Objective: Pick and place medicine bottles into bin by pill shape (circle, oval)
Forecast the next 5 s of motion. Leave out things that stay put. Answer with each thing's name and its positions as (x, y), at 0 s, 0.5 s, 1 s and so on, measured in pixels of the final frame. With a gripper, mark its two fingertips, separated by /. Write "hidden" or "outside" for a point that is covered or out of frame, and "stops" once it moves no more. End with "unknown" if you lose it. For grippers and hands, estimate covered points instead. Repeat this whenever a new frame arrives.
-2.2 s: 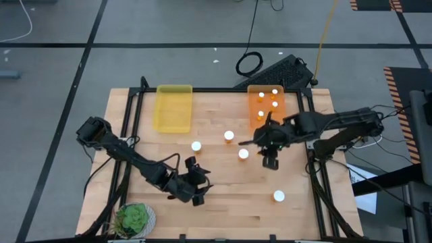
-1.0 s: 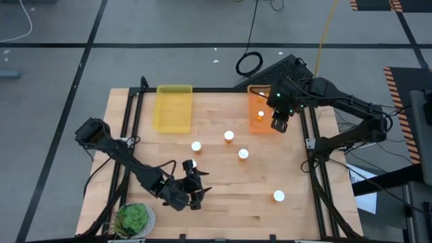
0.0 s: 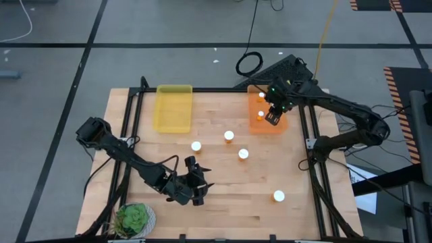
robot's left gripper: (211, 171)/(214, 183) (212, 171)/(214, 183) (212, 171)/(214, 183) (212, 171)/(214, 183) (212, 170)/(215, 183) (201, 166)/(203, 179) (194, 160)/(195, 172) (191, 155)/(192, 169) stops
robot's right gripper: (270, 111)/(273, 108) (271, 115)/(274, 112) (272, 118)/(275, 115) (273, 119)/(277, 114) (271, 117)/(277, 111) (264, 130)/(268, 123) (260, 133)/(262, 124) stops

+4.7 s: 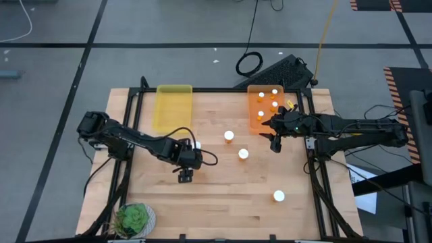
large white-capped amber bottle: hidden hidden hidden hidden hidden (177, 113) (170, 95) (169, 92) (170, 93) (172, 92) (176, 93)
robot's left gripper: (192, 156)/(192, 170) (191, 157)/(192, 171) (191, 160)/(192, 169) (184, 157)/(185, 166) (182, 135)/(183, 145) (174, 105)/(177, 114) (165, 90)/(171, 96) (171, 92)/(179, 96) (168, 93)/(176, 96) (166, 92)/(175, 94) (172, 92)/(181, 93)

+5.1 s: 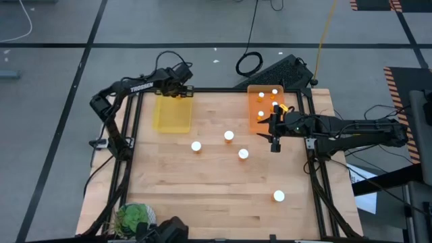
large white-capped amber bottle: (196, 147) (196, 147) (196, 147) (196, 147) (196, 147) (196, 147) hidden hidden hidden (195, 134) (190, 117)
robot's left gripper: (172, 93)/(180, 94) (170, 93)/(178, 94) (170, 94)/(179, 95) (169, 91)/(178, 92) (181, 91)/(190, 97) (197, 130)/(202, 142) (196, 136)/(199, 153) (196, 136)/(199, 151) (195, 140)/(197, 150) (196, 136)/(198, 145) (187, 113)/(190, 121)

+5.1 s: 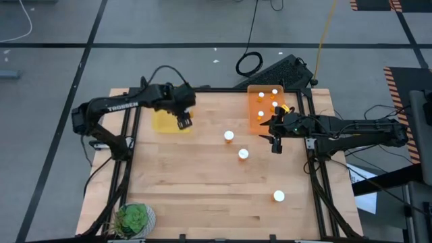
large white-capped amber bottle: (188, 112) (180, 97) hidden hidden (181, 104) (181, 104) hidden hidden (181, 104) stops
robot's left gripper: (185, 107)/(188, 116) (176, 92)/(181, 99) (177, 100)/(182, 106) (178, 100)/(183, 107) (178, 99)/(185, 109) (179, 91)/(187, 101) (197, 98)/(204, 109) (221, 109)/(225, 122) (226, 124)/(229, 138) (229, 127)/(231, 142) (228, 130)/(230, 143)

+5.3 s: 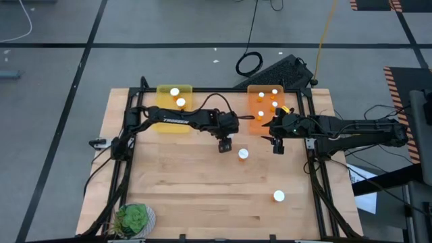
robot's left gripper: (228, 131)/(230, 141) (219, 125)/(221, 134) (204, 111)/(207, 120) (178, 95)/(183, 103) (168, 100)/(176, 106) (167, 104)/(174, 108) (167, 104)/(176, 109) (167, 101)/(176, 107) (177, 101)/(184, 108) (193, 108)/(198, 117) (201, 107)/(206, 118)
robot's right gripper: (261, 136)/(262, 126) (261, 136)/(262, 126) (262, 136)/(263, 127) (262, 138)/(262, 128) (259, 136)/(260, 126) (258, 136)/(259, 126) (258, 136)/(259, 126) (258, 136)/(260, 126) (262, 153)/(263, 144) (262, 161)/(262, 153) (258, 160)/(259, 152)

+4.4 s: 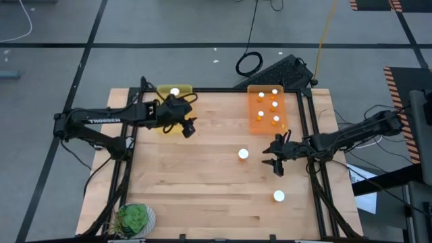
large white-capped amber bottle: (243, 155) (243, 155) (243, 155) (242, 156) (242, 157) (233, 154) (229, 147) stops
robot's left gripper: (190, 108)/(196, 117) (201, 108)/(206, 118) (202, 108)/(206, 118) (202, 110)/(206, 120) (203, 108)/(208, 119) (216, 124)/(217, 137) (228, 132)/(228, 150) (231, 135)/(231, 153) (233, 134)/(233, 152) (232, 135)/(232, 150) (232, 138)/(232, 148)
robot's right gripper: (262, 161)/(263, 153) (259, 160)/(260, 152) (250, 162)/(251, 153) (241, 163)/(243, 153) (238, 162)/(239, 156) (231, 161)/(231, 154) (227, 151)/(228, 143) stops

